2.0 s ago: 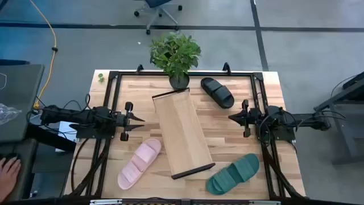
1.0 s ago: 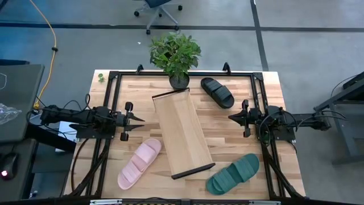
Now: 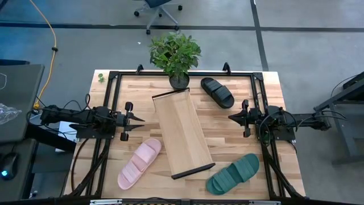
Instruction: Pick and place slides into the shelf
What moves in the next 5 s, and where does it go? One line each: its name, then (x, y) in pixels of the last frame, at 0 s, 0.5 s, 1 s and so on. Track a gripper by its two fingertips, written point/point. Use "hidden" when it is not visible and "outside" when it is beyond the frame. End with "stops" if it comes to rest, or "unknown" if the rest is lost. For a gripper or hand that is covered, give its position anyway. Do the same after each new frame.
robot's left gripper: (145, 122)/(144, 125) (145, 122)/(144, 125) (145, 122)/(144, 125) (145, 122)/(144, 125) (145, 121)/(144, 124) (143, 116)/(143, 119) (143, 112)/(143, 115) (143, 112)/(143, 115) (144, 112)/(144, 116) stops
robot's right gripper: (227, 117)/(227, 117) (227, 117)/(227, 117) (227, 117)/(227, 117) (228, 117)/(228, 117) (239, 101)/(239, 101) (257, 80)/(257, 80) (250, 79)/(250, 79) (242, 86)/(242, 86) (232, 90)/(232, 90) (227, 91)/(228, 92) (228, 91)/(230, 93)

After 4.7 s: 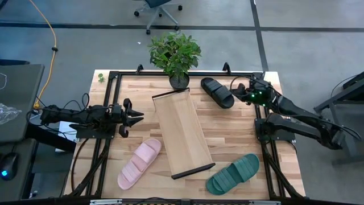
black slide sandal: (217, 93) (217, 93) (217, 93) (217, 93) (217, 93) (217, 93) (217, 93) (217, 93) (218, 92) (222, 87) (226, 78)
robot's right gripper: (229, 90)/(231, 92) (227, 92)/(229, 94) (226, 94)/(227, 97) (224, 96)/(226, 98) (224, 95)/(226, 98) (221, 93)/(223, 96) (221, 93)/(222, 94) (222, 93)/(222, 94) (222, 91)/(222, 91) (226, 85)/(226, 85) (233, 79)/(233, 79)

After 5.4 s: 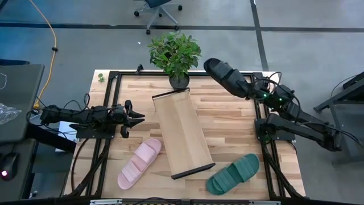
black slide sandal: (227, 77) (222, 88) (215, 95) (208, 98) (201, 98) (194, 97) (188, 99) (182, 101) (176, 104) stops
robot's right gripper: (236, 81)/(236, 81) (234, 90)/(234, 90) (227, 98)/(227, 98) (219, 98)/(219, 98) (211, 95)/(211, 95) (203, 93)/(203, 93) (196, 95)/(196, 95) (189, 97)/(189, 97) (185, 98)/(185, 98) stops

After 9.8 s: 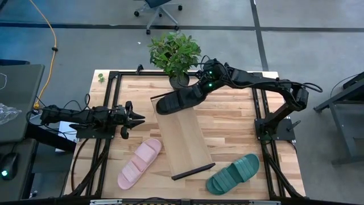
robot's left gripper: (145, 118)/(145, 121) (145, 118)/(145, 121) (145, 118)/(145, 121) (142, 108)/(143, 111) (142, 106)/(142, 109) (145, 106)/(145, 109) (158, 107)/(159, 110) (169, 105)/(169, 108) (168, 108)/(168, 112) stops

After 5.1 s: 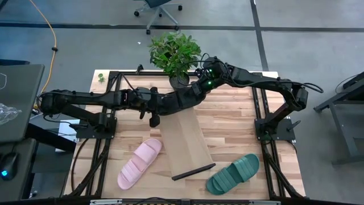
robot's left gripper: (169, 111)/(169, 111) (169, 112)/(169, 112) (169, 111)/(169, 111) (169, 111)/(169, 111) (169, 110)/(169, 110) (164, 105)/(164, 105) (144, 100)/(144, 100) (132, 96)/(132, 96) (136, 102)/(136, 102) (137, 108)/(137, 108) (137, 108)/(137, 108)
robot's right gripper: (184, 95)/(187, 95) (185, 95)/(188, 94) (188, 93)/(191, 93) (191, 93)/(193, 92) (198, 84)/(200, 83) (200, 85)/(203, 84) (207, 84)/(209, 82) (223, 82)/(223, 82) (228, 99)/(228, 99) (230, 112)/(230, 112) (235, 129)/(235, 129)

